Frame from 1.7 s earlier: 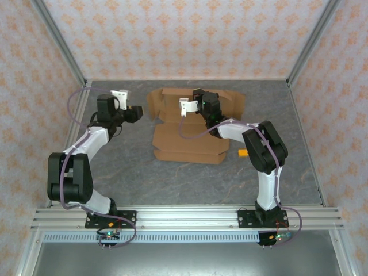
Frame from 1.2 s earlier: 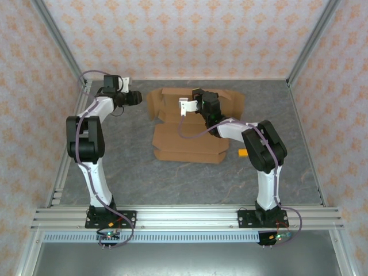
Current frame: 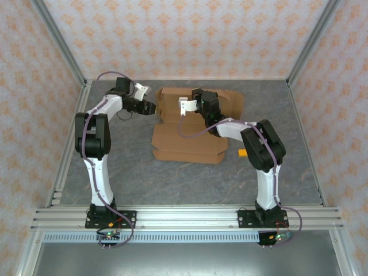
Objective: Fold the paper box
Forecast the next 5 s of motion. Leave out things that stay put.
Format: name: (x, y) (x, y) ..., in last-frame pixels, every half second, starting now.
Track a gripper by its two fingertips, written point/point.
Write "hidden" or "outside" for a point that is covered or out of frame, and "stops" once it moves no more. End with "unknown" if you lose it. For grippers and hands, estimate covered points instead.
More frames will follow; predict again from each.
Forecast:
robot's left gripper: (150, 109)/(156, 110) (153, 109)/(159, 111) (159, 105)/(165, 108) (159, 104)/(165, 107) (156, 105)/(163, 107) (158, 100)/(165, 102) (160, 95)/(166, 97) (159, 99)/(164, 100) (160, 99)/(162, 99) (158, 99)/(161, 99) (155, 99)/(161, 99)

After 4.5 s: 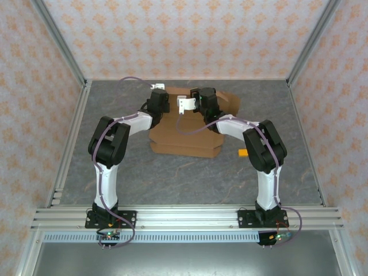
robot's left gripper: (158, 99)/(161, 99) (155, 99)/(161, 99) (153, 100)/(161, 99) (155, 100)/(161, 100) (156, 101)/(159, 100) (151, 103)/(160, 102) (144, 105)/(156, 103) (138, 101)/(151, 99) (138, 86)/(151, 87) (145, 88)/(157, 88) (149, 98)/(157, 99)

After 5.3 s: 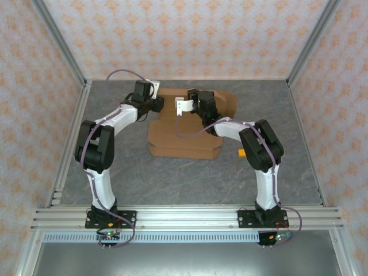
brown cardboard box: (189, 122) (189, 122) (187, 122) (184, 122) stops
robot's left gripper: (155, 100)/(161, 101) (156, 98)/(158, 99) (156, 98)/(157, 98) (151, 98)/(152, 98) (149, 99)/(150, 99) stops
robot's right gripper: (188, 92)/(188, 91) (189, 91)/(189, 91) (188, 91)/(188, 90) (190, 100)/(191, 88) (199, 95)/(211, 83) (204, 85)/(218, 86) (202, 91)/(213, 94) (200, 91)/(206, 95) (206, 89)/(220, 96) (208, 119)/(221, 124) (208, 115)/(217, 120)

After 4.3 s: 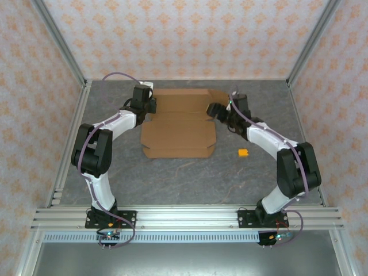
robot's right gripper: (210, 109)/(223, 115) (208, 119)/(218, 124) (206, 112)/(214, 116) (203, 110)/(210, 112) (196, 111)/(201, 113) (204, 109)/(212, 112) (234, 98)/(244, 101) (233, 90)/(239, 94) (219, 97)/(224, 100) (217, 103)/(222, 106) (217, 107)/(221, 109)

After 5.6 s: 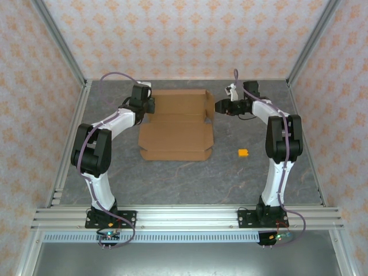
robot's right gripper: (213, 109)/(217, 110) (212, 110)/(217, 110) (214, 108)/(219, 109) (219, 107)/(224, 109) (218, 121)/(223, 123) (212, 119)/(215, 122) (208, 119)/(212, 122) (210, 111)/(215, 113) (206, 105)/(212, 105) (207, 111)/(212, 109) (207, 113)/(212, 110)

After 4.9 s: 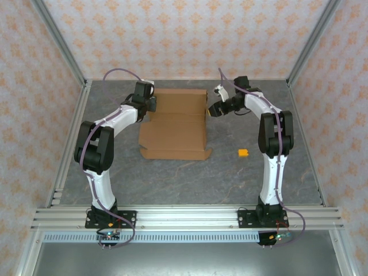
robot's right gripper: (207, 113)/(212, 110) (207, 114)/(212, 109) (205, 114)/(209, 107) (202, 113)/(208, 105) (200, 110)/(207, 102) (198, 108)/(206, 101) (197, 106)/(206, 100) (194, 105)/(204, 99) (194, 106)/(205, 99) (200, 103)/(207, 98) (196, 103)/(208, 97)

